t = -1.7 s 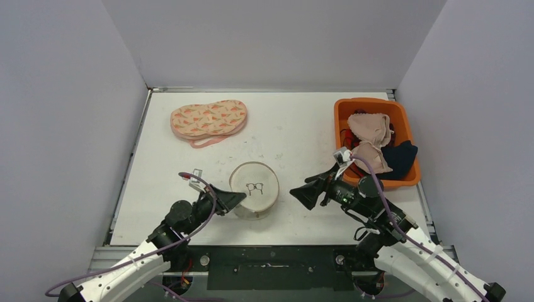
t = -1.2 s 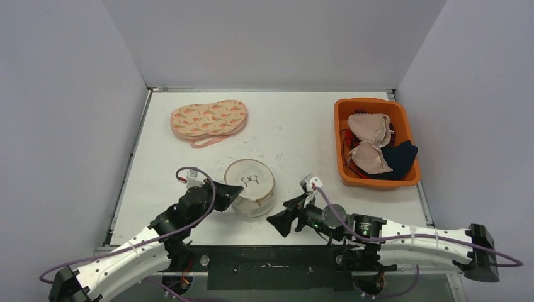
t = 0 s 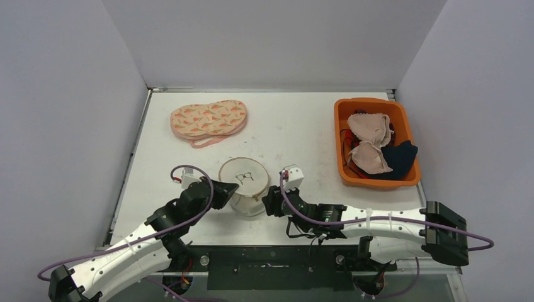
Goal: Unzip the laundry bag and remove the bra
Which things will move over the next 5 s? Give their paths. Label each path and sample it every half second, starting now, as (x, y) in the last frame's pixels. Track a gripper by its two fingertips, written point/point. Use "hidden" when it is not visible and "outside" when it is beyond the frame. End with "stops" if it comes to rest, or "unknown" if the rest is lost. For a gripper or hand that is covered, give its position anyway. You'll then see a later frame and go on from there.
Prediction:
robot's right gripper: (264, 198)/(275, 194) (255, 209)/(271, 198) (253, 198)/(272, 190) (265, 194)/(283, 187) (253, 201)/(270, 191) (272, 188)/(290, 182) (261, 203)/(278, 191) (258, 195)/(274, 186) (273, 186)/(290, 180) (260, 200)/(270, 191) (263, 202)/(269, 193)

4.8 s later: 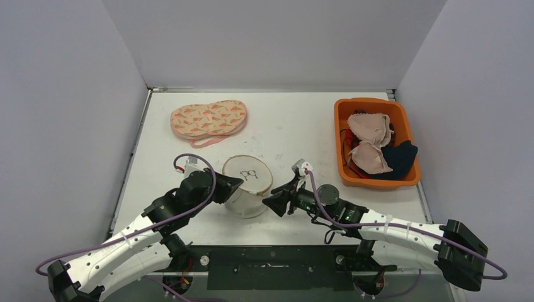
white round mesh laundry bag: (248, 185) (248, 186) (249, 187) (249, 187) (257, 187) (276, 186) (283, 184) (286, 184) (286, 184) (285, 185) (282, 183)
robot's left gripper: (241, 181)/(241, 180) (242, 182)/(242, 181) (242, 181)/(243, 180) (242, 181)/(243, 180) (247, 182)/(248, 181) (274, 181)/(274, 181) (263, 178)/(277, 172) (254, 201)/(265, 193) (268, 196)/(274, 193) (272, 193)/(272, 193) (266, 188)/(267, 187)
robot's right gripper: (263, 200)/(271, 191) (260, 202)/(266, 194) (260, 200)/(265, 194) (261, 197)/(262, 195) (268, 199)/(270, 198) (275, 208)/(278, 206) (274, 208)/(276, 207) (272, 208)/(274, 206) (271, 208)/(273, 206) (272, 208)/(274, 206) (283, 204)/(286, 202)

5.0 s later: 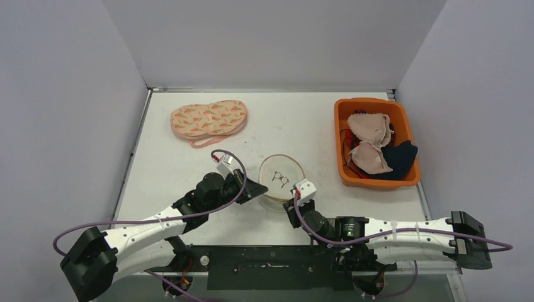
robot's left gripper: (266, 188)/(266, 187) (260, 185)/(261, 185) (258, 180)/(269, 177) (252, 204)/(261, 199) (260, 198)/(263, 196) (261, 193)/(261, 193) (258, 189)/(259, 189) (255, 185)/(265, 181) (257, 209)/(270, 204) (265, 202)/(272, 198) (264, 195)/(264, 195)
robot's right gripper: (285, 203)/(287, 202) (281, 207)/(283, 206) (273, 210)/(275, 208) (270, 211)/(272, 209) (267, 212)/(269, 210) (272, 209)/(275, 208) (282, 209)/(284, 207) (277, 213)/(279, 211) stops

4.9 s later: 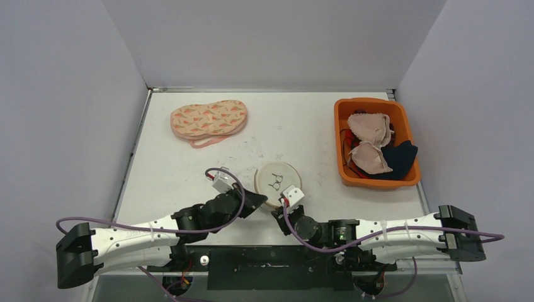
robot's left gripper: (265, 196)/(265, 196) (261, 192)/(261, 191) (257, 183)/(258, 183) (249, 196)/(261, 191) (258, 206)/(267, 200) (261, 195)/(261, 195) (258, 189)/(259, 189) (269, 187)/(269, 187) (263, 191)/(272, 188) (249, 213)/(259, 208) (252, 206)/(259, 200)
robot's right gripper: (273, 212)/(275, 210) (284, 206)/(286, 205) (278, 210)/(280, 209) (273, 213)/(275, 211) (268, 214)/(271, 212) (269, 214)/(271, 212) (277, 206)/(280, 204) (282, 205)/(285, 203) (278, 207)/(281, 206) (267, 211)/(269, 209) (262, 213)/(264, 210)

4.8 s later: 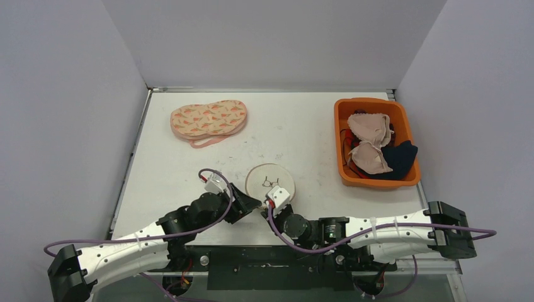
robot's left gripper: (252, 208)/(260, 202) (254, 194)/(254, 193) (254, 191)/(254, 190) (256, 186)/(259, 184) (241, 197)/(251, 189) (252, 209)/(263, 201) (256, 195)/(257, 194) (254, 190)/(254, 190) (253, 188)/(257, 185) (235, 201)/(244, 191) (248, 206)/(256, 199)
robot's right gripper: (262, 212)/(264, 210) (263, 212)/(265, 210) (277, 208)/(280, 206) (276, 209)/(278, 207) (270, 212)/(273, 210) (265, 213)/(267, 211) (265, 213)/(267, 210) (275, 208)/(278, 206) (277, 210)/(280, 208) (267, 213)/(269, 210) (259, 215)/(261, 213)

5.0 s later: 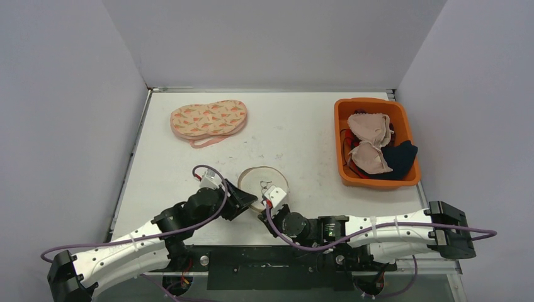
robot's left gripper: (249, 204)/(256, 197) (251, 195)/(251, 194) (248, 192)/(249, 191) (246, 194)/(257, 184) (253, 205)/(264, 197) (254, 193)/(256, 192) (255, 191)/(255, 191) stops
robot's right gripper: (259, 216)/(261, 213) (261, 213)/(263, 211) (270, 208)/(272, 206) (273, 206)/(276, 204) (269, 210)/(271, 208) (264, 211)/(266, 209) (267, 209)/(269, 207) (274, 207)/(277, 205) (268, 210)/(286, 198) (274, 211)/(288, 213) (269, 196)/(278, 204)

